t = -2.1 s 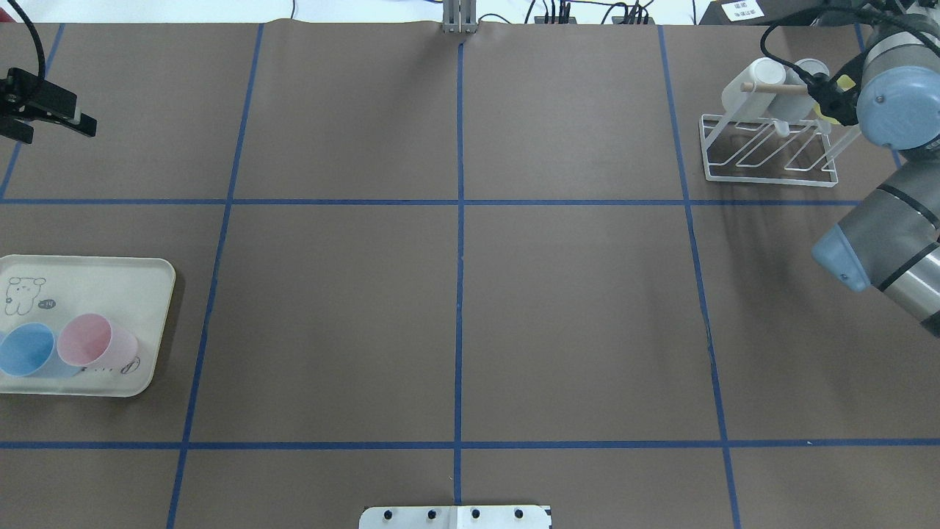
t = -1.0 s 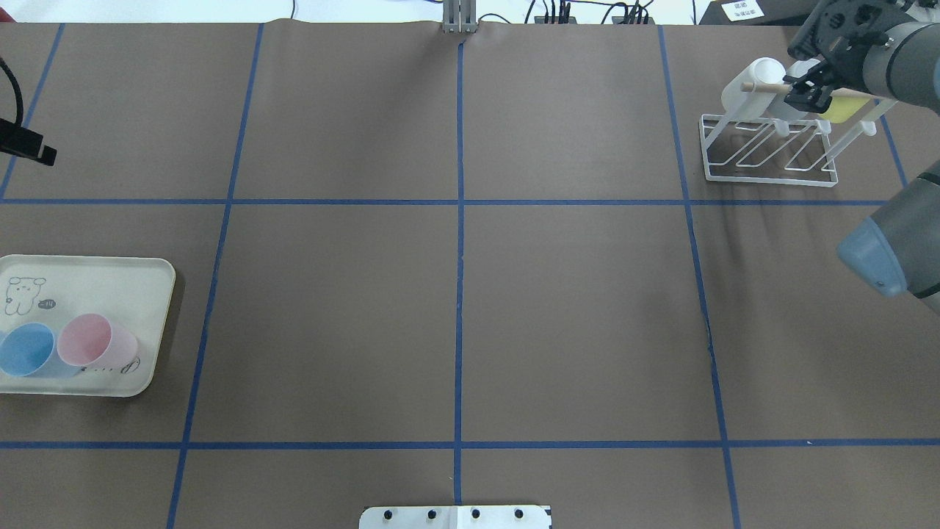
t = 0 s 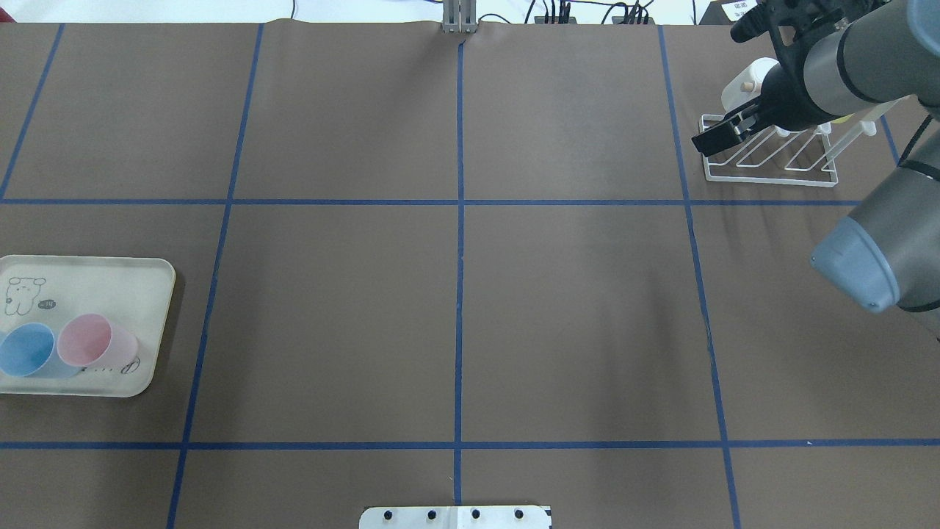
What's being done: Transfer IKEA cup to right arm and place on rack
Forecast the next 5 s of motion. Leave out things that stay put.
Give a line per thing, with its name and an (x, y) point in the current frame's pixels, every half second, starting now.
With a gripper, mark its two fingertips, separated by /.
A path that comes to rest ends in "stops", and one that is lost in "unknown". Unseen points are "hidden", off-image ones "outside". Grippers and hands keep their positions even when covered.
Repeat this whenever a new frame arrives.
pale blue cup: hidden hidden hidden hidden hidden hidden (2, 279) (12, 201) (68, 120) (120, 86) (217, 94)
robot's left gripper: outside outside outside outside outside outside outside outside (28, 131)/(29, 131) (99, 94)/(100, 93) (188, 106)/(189, 105)
robot's right gripper: (692, 150)/(744, 117) (683, 164)/(734, 130) (685, 165)/(735, 131) (685, 166)/(735, 131) (685, 166)/(735, 131) (682, 165)/(732, 130) (677, 160)/(728, 125) (653, 145)/(703, 107) (606, 146)/(655, 104) (497, 146)/(548, 99) (386, 143)/(438, 88)

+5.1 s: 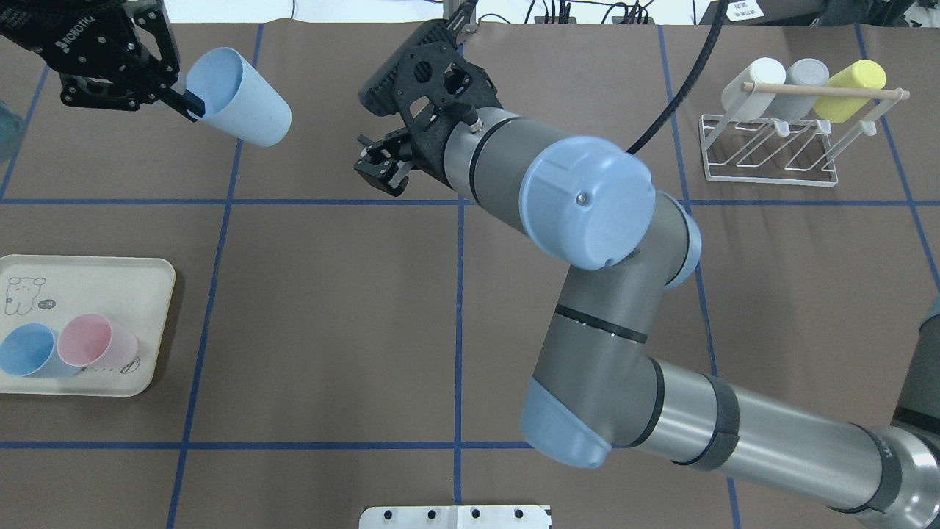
pale blue cup: (239, 97) (252, 122) (254, 125) (256, 124) (259, 124) (265, 130) (271, 136) (277, 142) (282, 147) stops
robot's left gripper: (198, 113)/(200, 112) (210, 139)/(211, 138) (210, 142)/(211, 141) (211, 140)/(212, 139) (215, 140)/(216, 139) (221, 145)/(222, 144) (229, 153)/(230, 152) (234, 157)/(236, 156) (238, 161)/(239, 160) stops
robot's right gripper: (370, 143)/(423, 87) (326, 161)/(379, 102) (308, 188)/(358, 123) (298, 209)/(348, 143) (287, 208)/(340, 142) (283, 206)/(336, 138) (283, 205)/(337, 138) (283, 206)/(336, 138) (283, 206)/(336, 139) (284, 206)/(336, 140) (285, 204)/(327, 148)

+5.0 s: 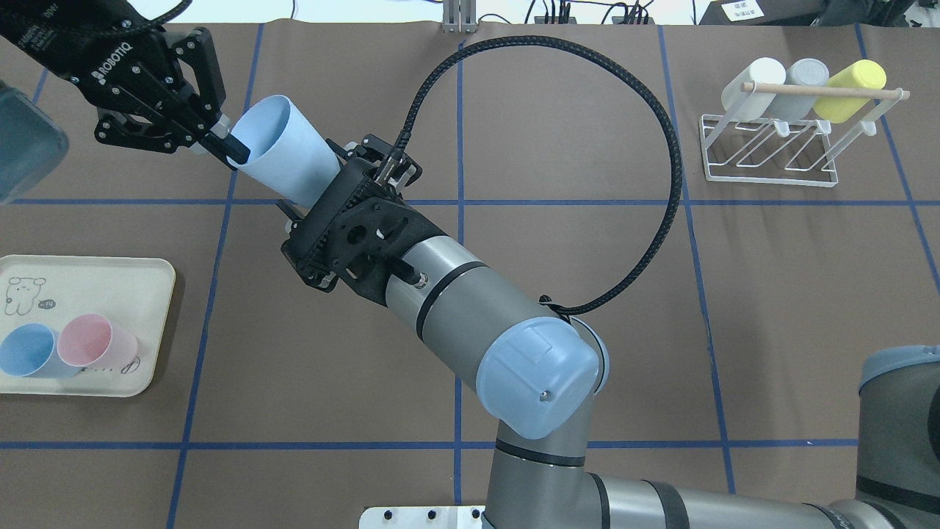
pale blue cup: (286, 153) (288, 153) (289, 153) (290, 153) (305, 152) (358, 126) (463, 69) (619, 57) (768, 43) (834, 50) (859, 63)
robot's left gripper: (245, 163)/(246, 162) (245, 163)/(246, 162) (246, 163)/(248, 162) (223, 177)/(267, 140) (188, 155)/(249, 99) (175, 111)/(233, 61) (129, 116)/(188, 95) (53, 132)/(113, 131) (35, 145)/(95, 145) (30, 152)/(89, 152) (25, 159)/(84, 158)
robot's right gripper: (285, 204)/(327, 148) (284, 203)/(325, 147) (284, 200)/(325, 147) (286, 198)/(324, 148) (308, 196)/(344, 147) (383, 163)/(416, 114) (485, 116)/(509, 65) (646, 97)/(656, 45) (807, 63)/(798, 13) (906, 49)/(870, 14) (885, 63)/(840, 39)

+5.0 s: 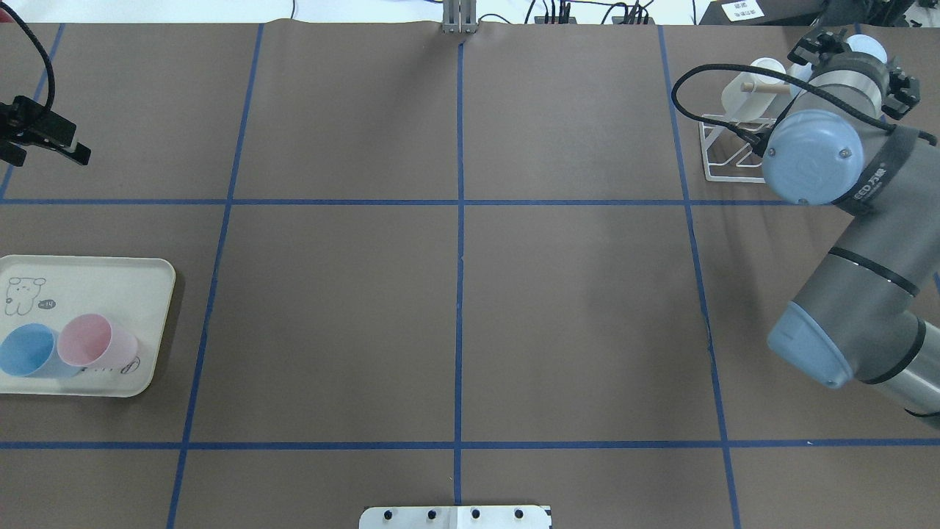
pale blue cup: (861, 62) (825, 78) (807, 86) (802, 92) (801, 97) hidden hidden hidden hidden hidden hidden
robot's left gripper: (25, 159)/(85, 158) (23, 161)/(83, 160) (26, 166)/(85, 164) (28, 168)/(86, 166) (28, 168)/(86, 166) (28, 168)/(86, 166) (28, 168)/(86, 167) outside/(50, 175) outside/(8, 199) outside outside
robot's right gripper: (886, 62)/(841, 38) (858, 75)/(812, 54) (839, 86)/(795, 66) (834, 92)/(792, 72) (830, 97)/(788, 77) (828, 99)/(782, 78) (813, 91)/(758, 63) (769, 112)/(736, 59) (669, 154)/(696, 89) (587, 160)/(639, 113) (556, 166)/(614, 127)

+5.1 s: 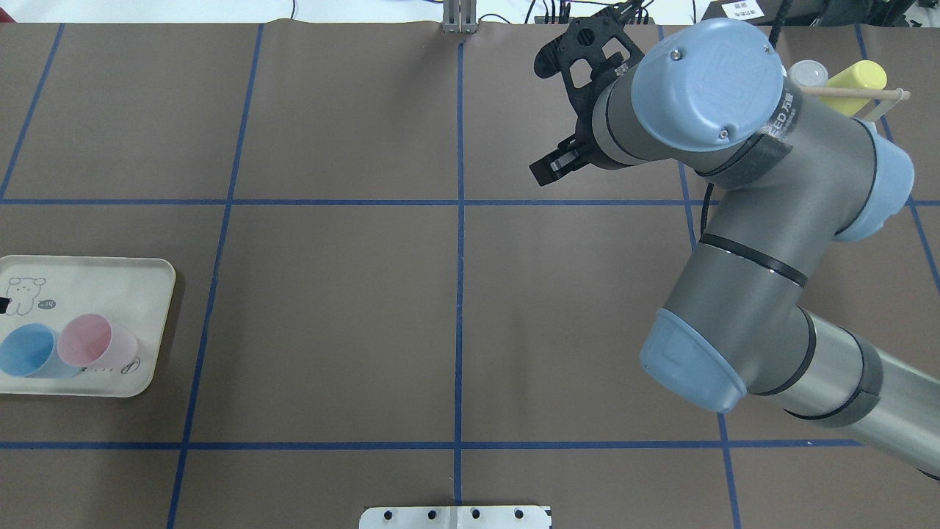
blue cup: (38, 351) (38, 351) (38, 351) (37, 348) (41, 348) (44, 348) (36, 323) (54, 255) (127, 169) (196, 123) (229, 101)
robot's left gripper: outside/(2, 302) outside/(12, 339) outside/(10, 344) outside/(7, 343) (8, 342)/(18, 344) (16, 343)/(18, 343) (5, 328)/(6, 328) (6, 236)/(8, 236) (88, 173)/(89, 172) (154, 136)/(155, 135) (186, 115)/(188, 113)
robot's right gripper: (551, 168)/(610, 130) (531, 186)/(590, 152) (532, 189)/(591, 155) (534, 191)/(592, 157) (535, 193)/(593, 159) (534, 195)/(592, 161) (533, 194)/(591, 159) (501, 164)/(559, 129) (468, 146)/(526, 110) (412, 156)/(467, 115) (372, 186)/(422, 137)

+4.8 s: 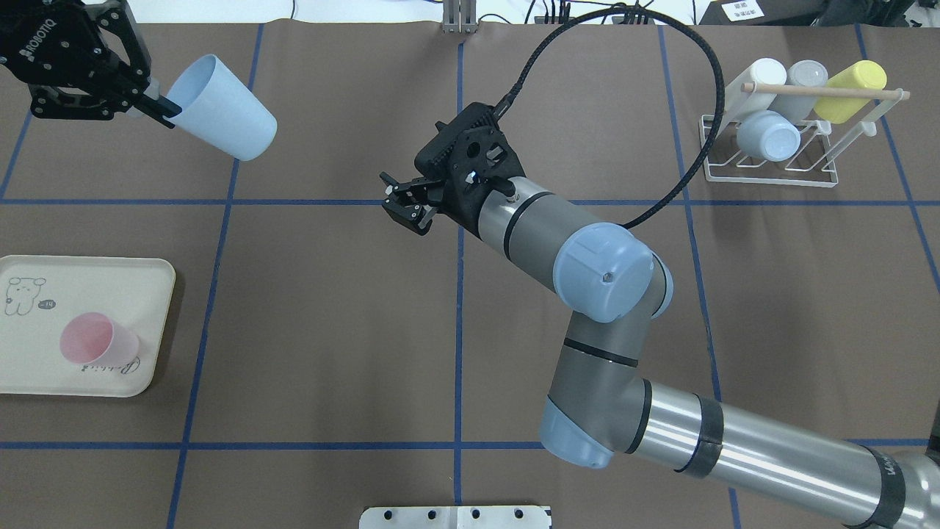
blue cup: (222, 107) (244, 87) (266, 85) (284, 102) (295, 115) (297, 120) (298, 122) (301, 124) (303, 128) (305, 132) (307, 136)
robot's left gripper: (178, 121)/(179, 120) (202, 100)/(204, 98) (224, 96)/(226, 94) (247, 121)/(249, 119) (255, 132)/(257, 131) (254, 131)/(256, 130) (256, 133)/(258, 131) (261, 139)/(263, 137) (266, 144)/(267, 143) stops
robot's right gripper: (386, 177)/(436, 130) (338, 202)/(388, 148) (307, 217)/(360, 161) (292, 210)/(348, 152) (295, 204)/(349, 144) (305, 206)/(358, 146) (304, 203)/(357, 143) (303, 199)/(356, 139) stops

